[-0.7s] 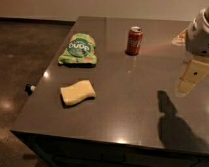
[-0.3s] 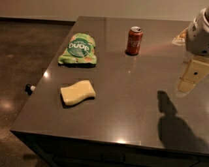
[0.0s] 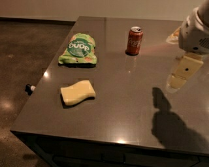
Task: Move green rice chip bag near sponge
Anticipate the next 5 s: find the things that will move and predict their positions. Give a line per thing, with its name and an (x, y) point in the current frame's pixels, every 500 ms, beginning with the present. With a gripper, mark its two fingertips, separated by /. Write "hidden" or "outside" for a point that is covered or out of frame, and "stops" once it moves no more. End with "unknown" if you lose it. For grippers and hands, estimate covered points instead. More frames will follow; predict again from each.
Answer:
robot gripper: (170, 90)/(168, 41) (151, 81)/(157, 37) (132, 71)/(143, 34) (115, 63)/(131, 30) (108, 58)/(129, 30) (103, 57)/(126, 31) (97, 59)/(119, 33) (85, 57)/(107, 33) (78, 56)/(99, 37) (74, 59)/(94, 41) (73, 61)/(92, 45)

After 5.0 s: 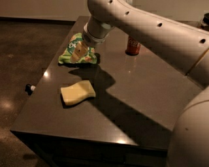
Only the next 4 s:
green rice chip bag: (79, 50) (79, 50) (78, 50) (84, 50) (89, 51) (96, 53) (100, 59) (101, 65) (100, 69)
robot gripper: (73, 61)/(92, 45) (73, 61)/(88, 48) (74, 61)/(84, 52) (82, 59)/(90, 53) (90, 58)/(95, 54) (98, 58)/(101, 56) (102, 63)/(104, 61) (103, 68)/(105, 65) (102, 72)/(104, 69)

